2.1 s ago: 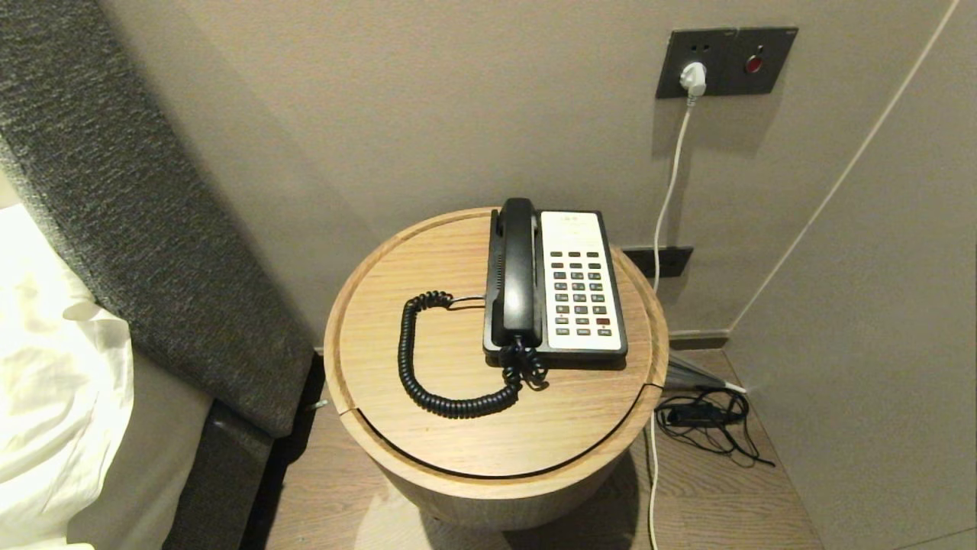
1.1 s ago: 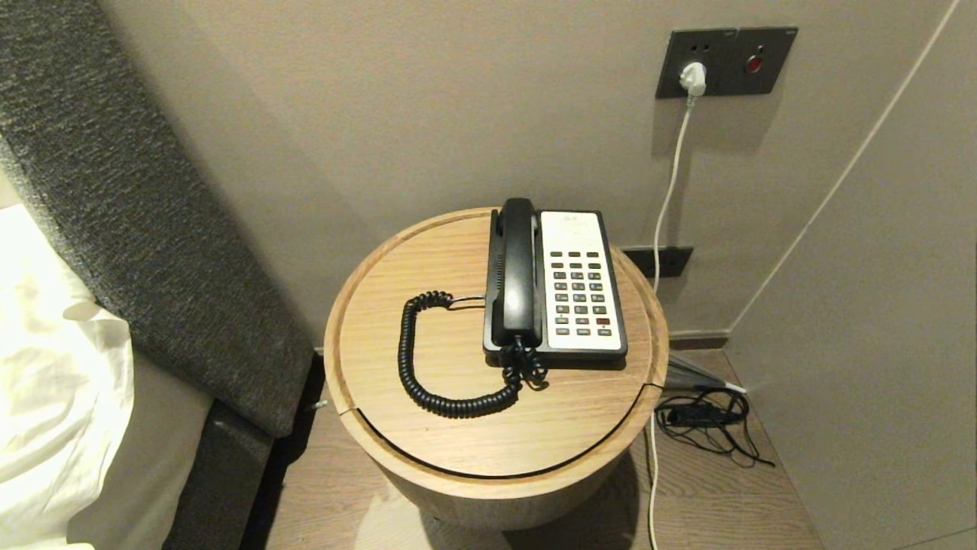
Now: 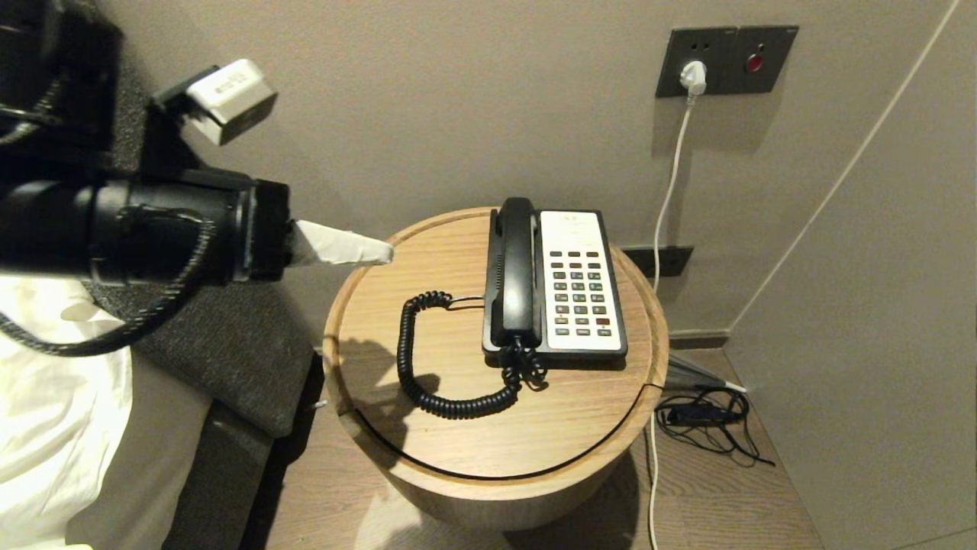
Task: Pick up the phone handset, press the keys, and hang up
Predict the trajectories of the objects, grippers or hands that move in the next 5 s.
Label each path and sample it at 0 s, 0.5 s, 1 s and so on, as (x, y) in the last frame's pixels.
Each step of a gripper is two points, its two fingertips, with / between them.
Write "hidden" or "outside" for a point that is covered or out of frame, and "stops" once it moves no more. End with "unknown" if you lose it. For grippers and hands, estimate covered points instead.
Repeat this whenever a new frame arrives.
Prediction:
black phone handset: (518, 272) (518, 272) (518, 272) (518, 272) (518, 272) (517, 272) (517, 271) (515, 270) (505, 250) (491, 219) (477, 206)
robot's left gripper: (383, 252)/(385, 251) (473, 282)/(475, 282) (480, 274)/(502, 275) (477, 269)/(527, 269) (489, 266)/(549, 267) (496, 262)/(558, 263) (501, 271)/(551, 272) (514, 279)/(537, 279) (513, 269)/(529, 268) (512, 229)/(527, 223) (497, 217)/(512, 209)

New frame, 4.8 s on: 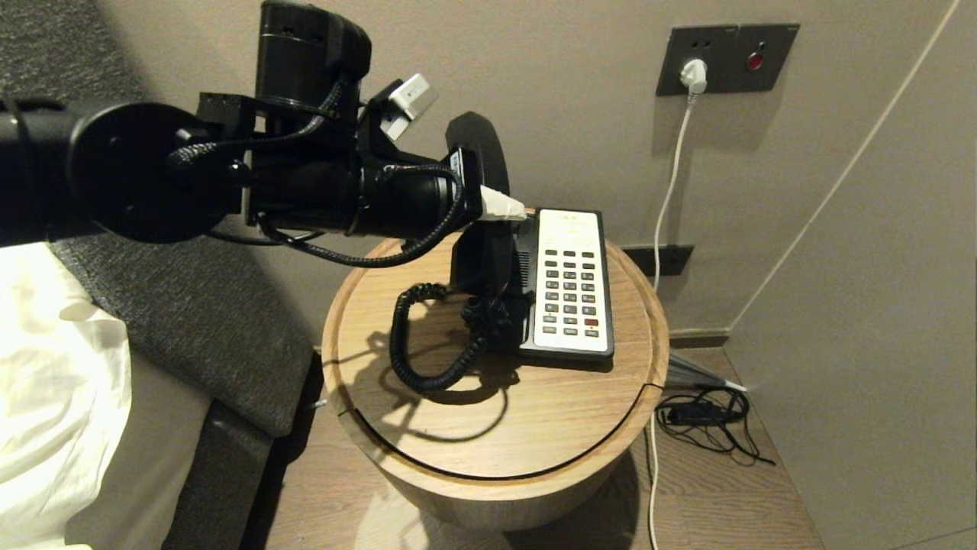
black phone handset: (482, 205) (468, 208) (463, 211) (458, 204) (451, 196) (442, 197) (435, 196) (436, 191) (423, 186) (409, 186) (409, 186)
robot's left gripper: (503, 218)/(518, 211) (491, 224)/(506, 216) (488, 226)/(504, 219) (482, 217)/(497, 209) (484, 208)/(499, 200) (471, 208)/(485, 199) (463, 208)/(477, 200) (462, 202)/(477, 193) (443, 202)/(458, 192) (437, 200)/(451, 190) (435, 199)/(450, 189)
robot's right gripper: outside outside outside outside (786, 234)/(788, 235) (729, 239)/(730, 240) (700, 246)/(701, 247) (642, 262)/(644, 263) (598, 274)/(599, 275) (582, 279)/(584, 280) (583, 285)/(584, 286)

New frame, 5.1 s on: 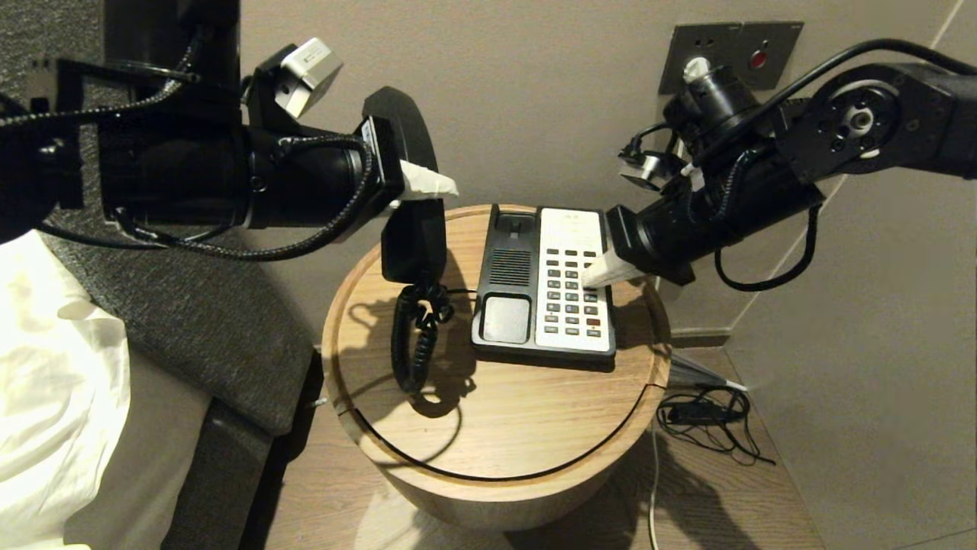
robot's right gripper: (585, 280)/(586, 280) (603, 298)/(604, 298) (597, 323)/(599, 324) (592, 327)/(593, 328) (589, 331)/(590, 332) (587, 330)/(589, 330) (592, 331)/(594, 331) (597, 320)/(598, 321) (600, 316)/(602, 316) (595, 322)/(597, 323) (596, 326)/(598, 327)

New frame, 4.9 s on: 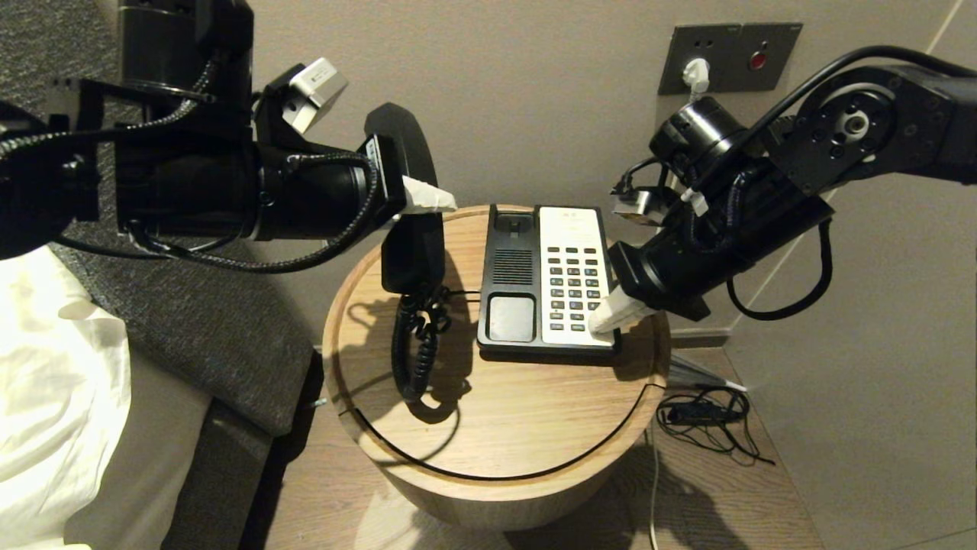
black phone handset: (409, 199) (409, 200) (410, 199) (439, 200) (479, 218) (508, 209) (530, 206) (536, 224) (518, 237) (518, 248) (521, 260)
robot's left gripper: (435, 212)/(449, 203) (435, 214)/(449, 205) (434, 213)/(449, 204) (466, 208)/(481, 201) (503, 240)/(519, 238) (532, 230)/(549, 224) (551, 202)/(566, 191) (553, 228)/(566, 216) (539, 236)/(548, 222) (541, 243)/(548, 230) (545, 258)/(552, 245)
robot's right gripper: (595, 326)/(597, 326) (598, 325)/(600, 325) (614, 300)/(616, 301) (687, 267)/(689, 268) (790, 257)/(792, 259) (838, 276)/(840, 277) (844, 278)/(845, 279) (841, 285)/(843, 286) (845, 290)/(847, 291) (861, 292)/(863, 294) (877, 290)/(878, 291)

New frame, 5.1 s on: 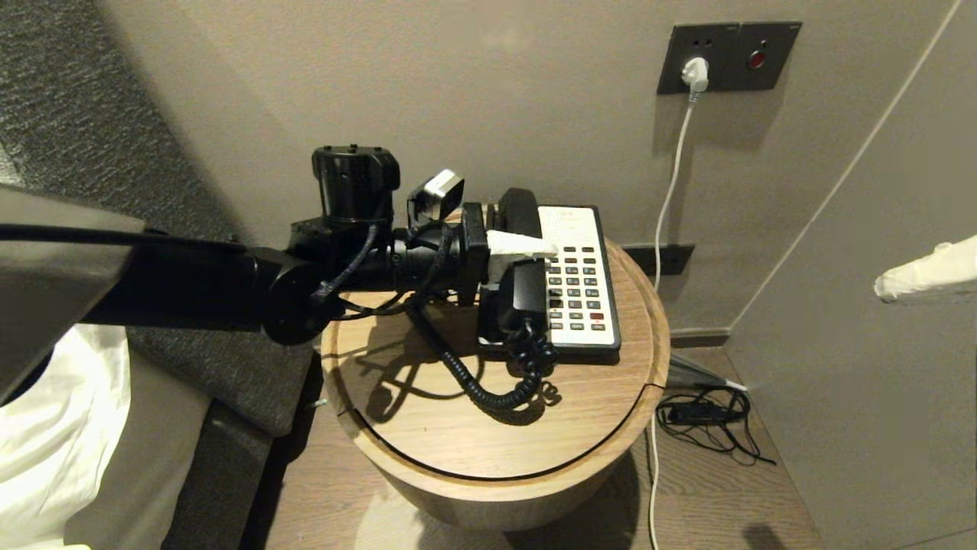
robot's left gripper: (544, 260)/(550, 248) (538, 266)/(544, 255) (536, 266)/(550, 239) (525, 263)/(547, 223) (512, 259)/(540, 220) (496, 257)/(532, 228) (477, 248)/(514, 215) (459, 206)/(466, 196) (429, 185)/(430, 182) (427, 196)/(428, 193) (426, 202)/(427, 200)
robot's right gripper: (878, 289)/(879, 290) (892, 291)/(893, 293) (895, 300)/(896, 301) (903, 299)/(904, 300) (909, 299)/(910, 301) (917, 307)/(919, 308) (910, 315)/(911, 317) (817, 301)/(819, 302) (647, 287)/(648, 288) (605, 314)/(607, 314) (603, 325)/(605, 325)

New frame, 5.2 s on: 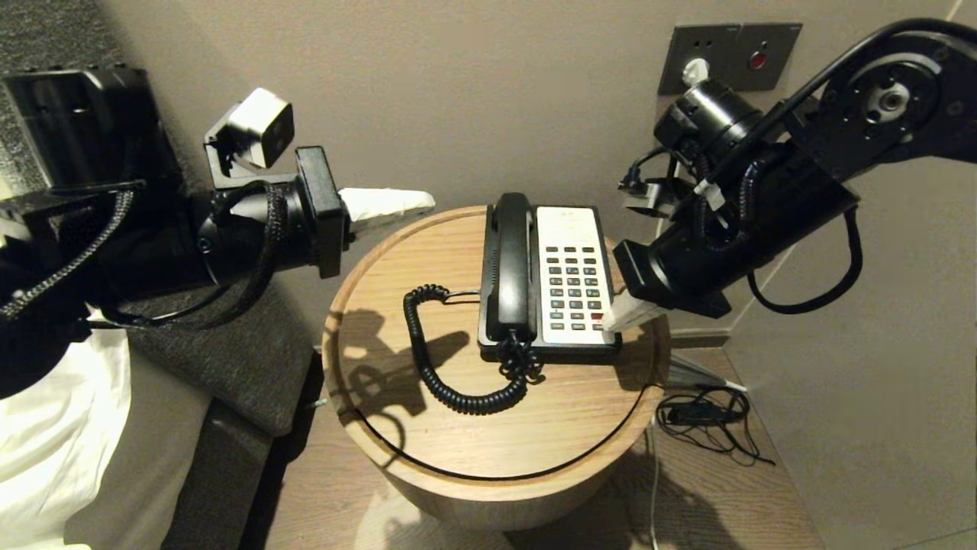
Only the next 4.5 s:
robot's left gripper: (426, 204)/(427, 201) (425, 205)/(426, 202) (425, 208)/(426, 206) (424, 207)/(425, 204) (422, 213)/(423, 211) (412, 218)/(413, 215) (304, 287)/(304, 285) (77, 529)/(79, 530) outside outside
robot's right gripper: (606, 325)/(607, 325) (596, 321)/(597, 321) (593, 325)/(595, 325) (596, 325)/(598, 325) (616, 316)/(617, 316) (669, 309)/(671, 309) (847, 346)/(850, 346) outside outside outside

